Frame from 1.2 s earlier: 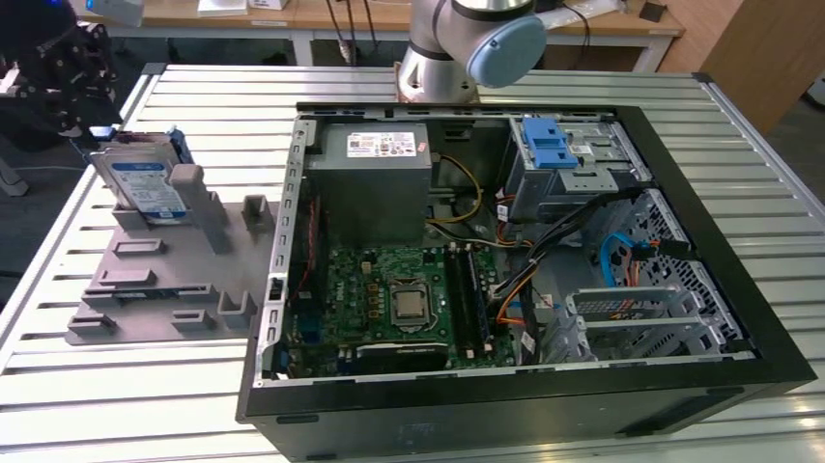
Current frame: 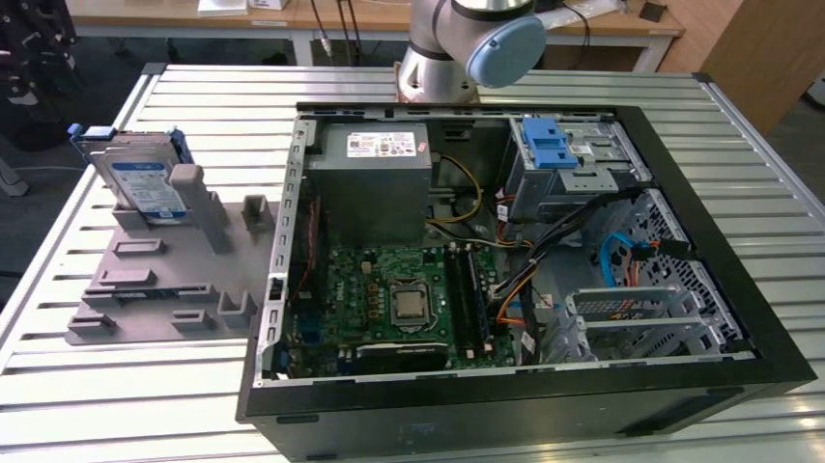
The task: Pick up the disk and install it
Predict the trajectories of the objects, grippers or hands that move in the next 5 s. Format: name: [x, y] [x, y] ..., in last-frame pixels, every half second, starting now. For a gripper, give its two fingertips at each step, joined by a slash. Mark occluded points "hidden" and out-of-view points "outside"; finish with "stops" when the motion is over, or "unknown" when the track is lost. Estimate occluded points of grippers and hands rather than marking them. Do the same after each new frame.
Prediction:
gripper: [78, 99]/[55, 123] [79, 100]/[56, 124] [80, 101]/[57, 125] [81, 102]/[58, 126] [81, 103]/[58, 128] [82, 104]/[59, 129] [83, 105]/[60, 130] [86, 105]/[63, 130] [87, 106]/[65, 131] [92, 108]/[70, 132] [95, 110]/[74, 135]

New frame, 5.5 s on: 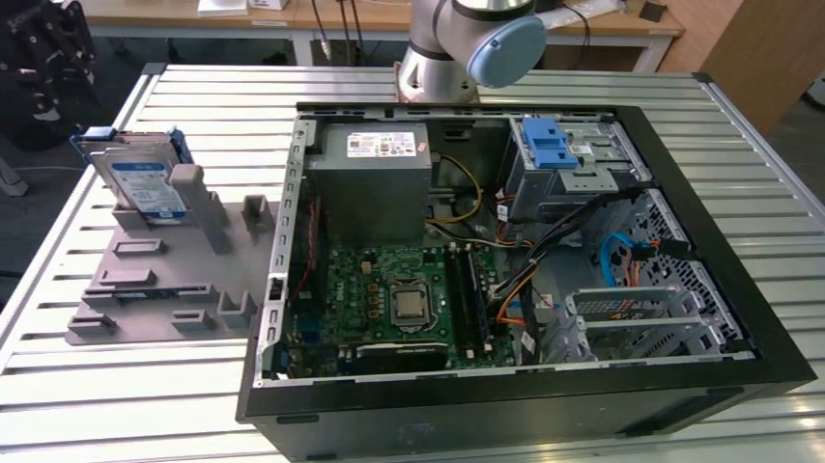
gripper: [97, 112]/[75, 137] [99, 115]/[77, 140] [101, 117]/[81, 141] [105, 119]/[84, 143] [106, 121]/[86, 146] [108, 124]/[88, 148] [110, 126]/[90, 151] [111, 128]/[91, 153] [112, 130]/[93, 155] stops

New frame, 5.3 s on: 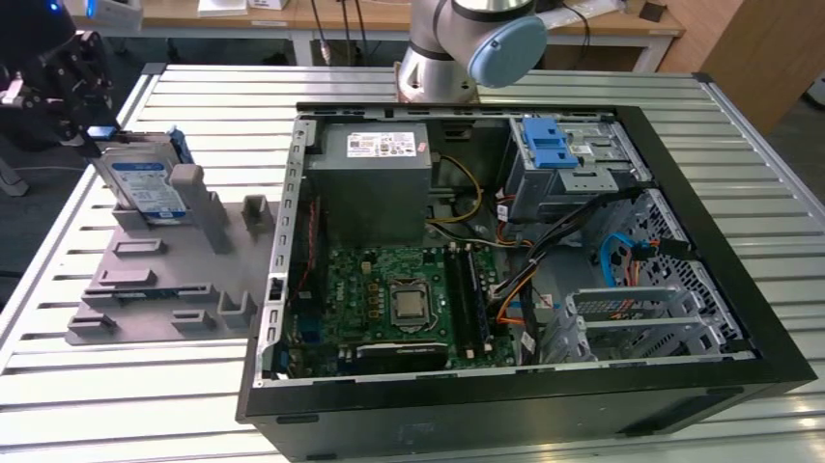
gripper: [114, 135]/[97, 160] [115, 137]/[98, 162] [116, 139]/[99, 164] [118, 141]/[101, 166] [119, 143]/[103, 168] [120, 146]/[104, 170] [120, 147]/[105, 172] stops

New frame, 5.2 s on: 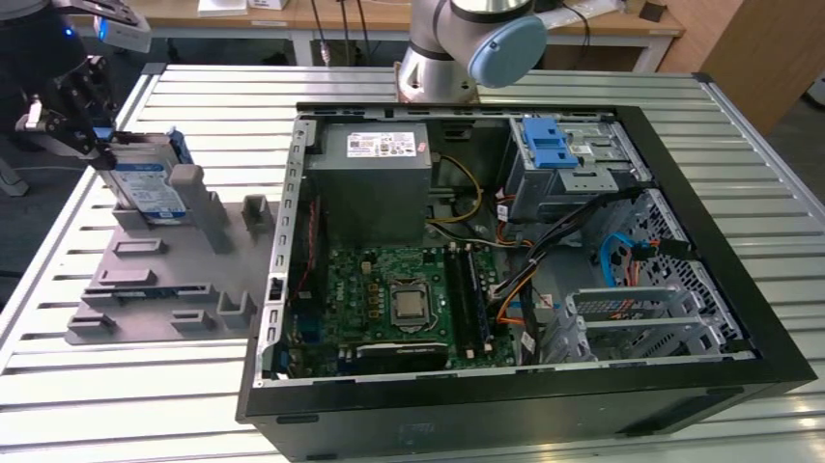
hard disk in blue caddy: [140, 176] [140, 176] [139, 174] [139, 172] [138, 170] [136, 167] [135, 165] [134, 165] [133, 162] [132, 159] [129, 155]
gripper: [120, 155]/[109, 172] [119, 156]/[110, 171] [119, 155]/[110, 170] [117, 153]/[108, 168] [115, 150]/[106, 165] [114, 147]/[104, 163] [113, 146]/[103, 161] [112, 145]/[103, 160] [110, 142]/[101, 157] [109, 139]/[99, 155] [106, 135]/[96, 150]

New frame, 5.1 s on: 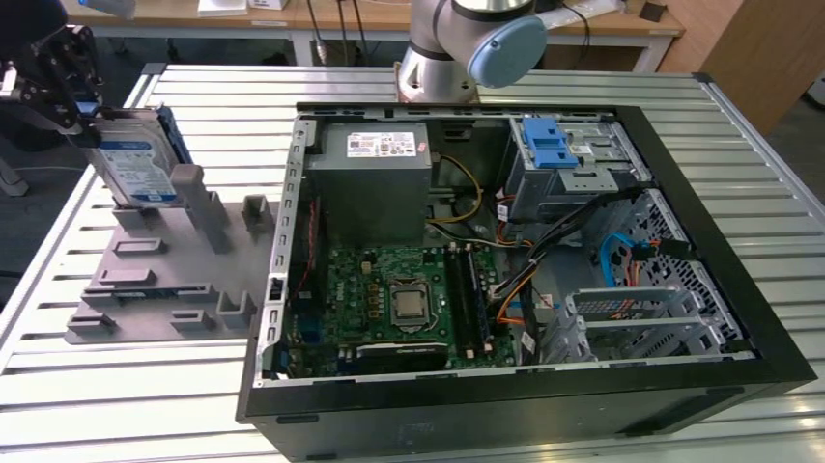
hard disk in blue caddy: [129, 154] [127, 152] [125, 149] [123, 145] [121, 142] [120, 139] [117, 135] [116, 132] [114, 130] stops
gripper: [106, 134]/[95, 150] [104, 131]/[93, 147] [102, 128]/[91, 143] [99, 124]/[88, 139] [96, 119]/[85, 135] [94, 116]/[83, 131] [91, 112]/[80, 128] [89, 109]/[78, 124] [88, 107]/[76, 122] [86, 104]/[75, 120] [84, 100]/[72, 116]

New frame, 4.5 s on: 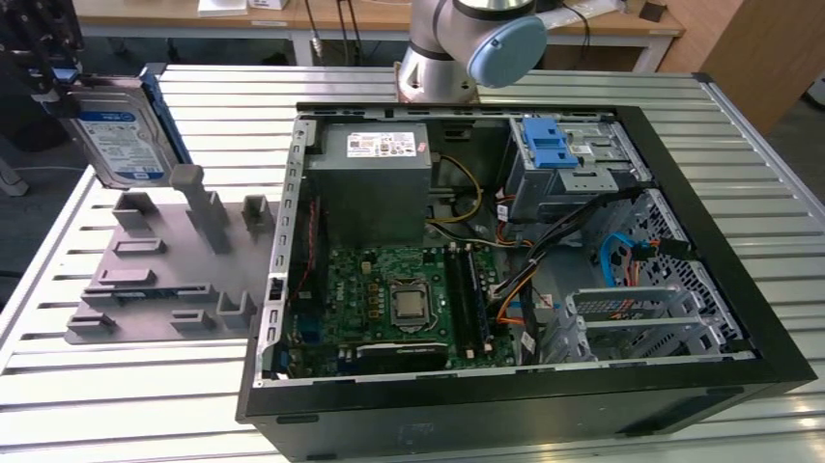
hard disk in blue caddy: [113, 129] [111, 125] [109, 123] [108, 120] [105, 115] [103, 110] [100, 105] [97, 100] [93, 95] [90, 88] [86, 82]
gripper: [86, 104]/[75, 120] [84, 100]/[72, 116] [82, 98]/[70, 113] [81, 96]/[69, 111] [78, 91]/[65, 106] [74, 85]/[62, 101] [70, 80]/[57, 95] [67, 74]/[53, 89] [63, 68]/[50, 83] [58, 61]/[44, 76] [54, 54]/[39, 69]

